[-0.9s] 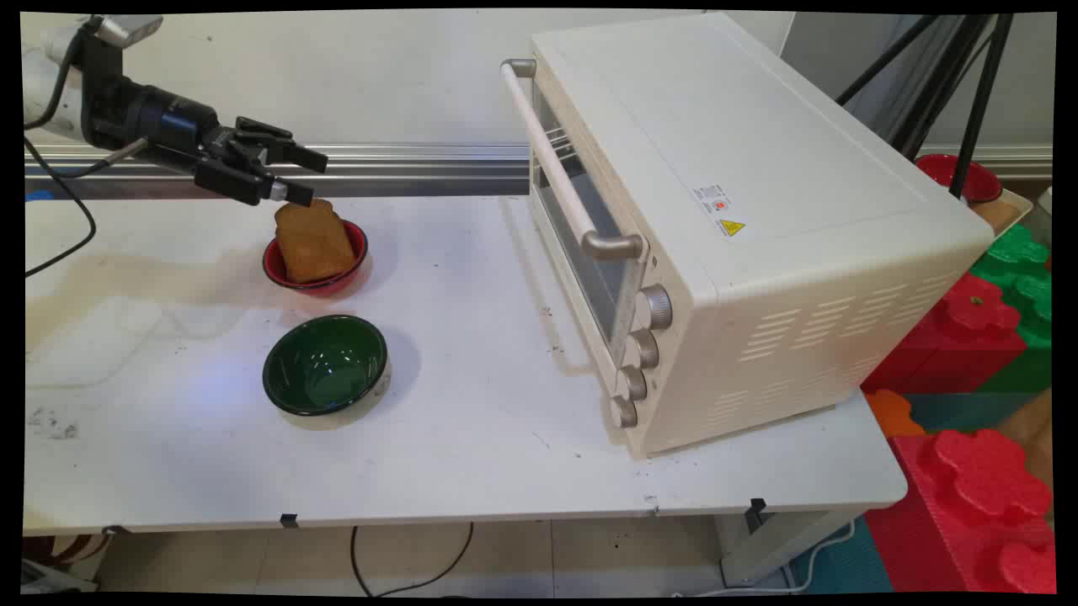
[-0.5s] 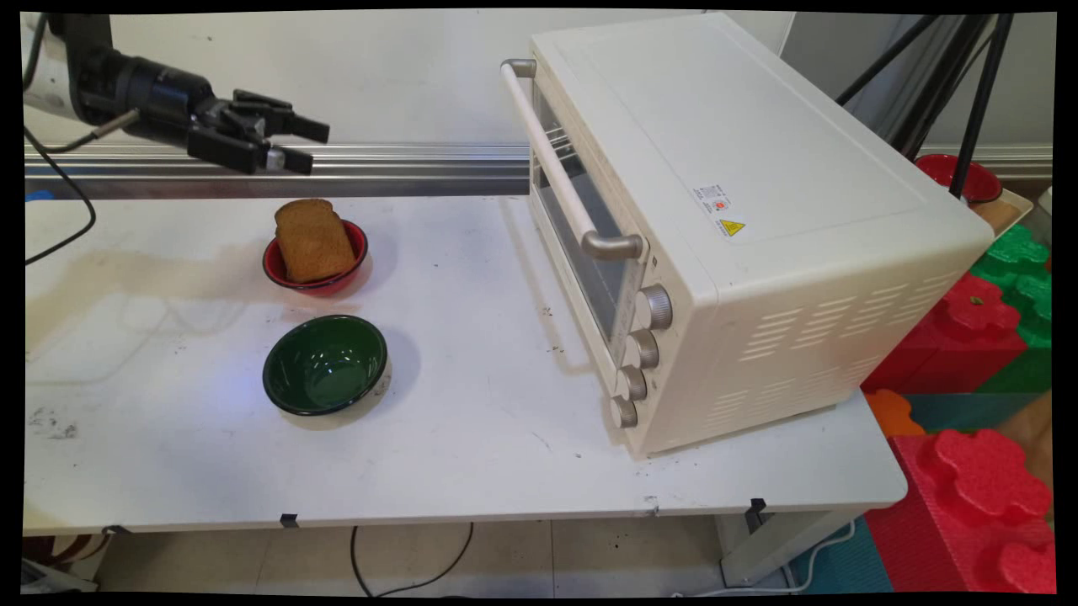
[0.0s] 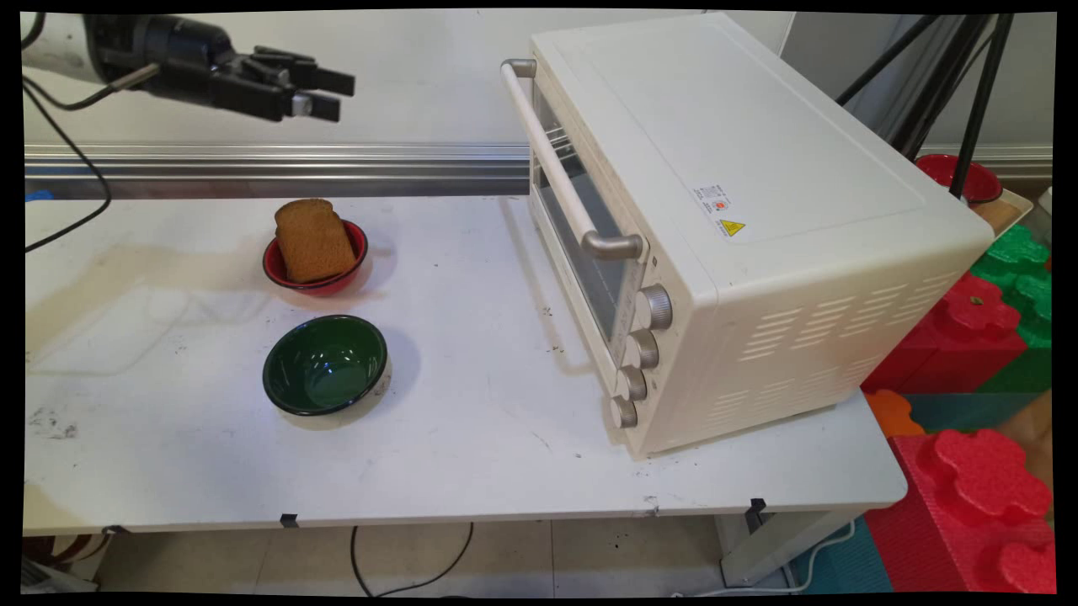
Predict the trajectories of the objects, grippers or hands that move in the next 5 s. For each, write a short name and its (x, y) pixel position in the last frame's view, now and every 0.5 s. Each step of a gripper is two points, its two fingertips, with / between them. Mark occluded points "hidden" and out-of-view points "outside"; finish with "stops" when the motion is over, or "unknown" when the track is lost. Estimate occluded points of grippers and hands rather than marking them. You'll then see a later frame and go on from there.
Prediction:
oven door with handle: (576, 215) (576, 215) (576, 215) (576, 215) (576, 215) (576, 215) (576, 215) (568, 218) (550, 223) (529, 232) (507, 247)
black robot gripper: (354, 86)/(339, 109) (399, 61)/(391, 83) (453, 61)/(453, 86) (504, 81)/(508, 114) (542, 100)/(544, 119) (568, 115)/(562, 127) (572, 128)/(566, 137) (560, 134)/(553, 145) (528, 151)/(522, 163) (489, 179)/(484, 190) (454, 212)/(449, 224)

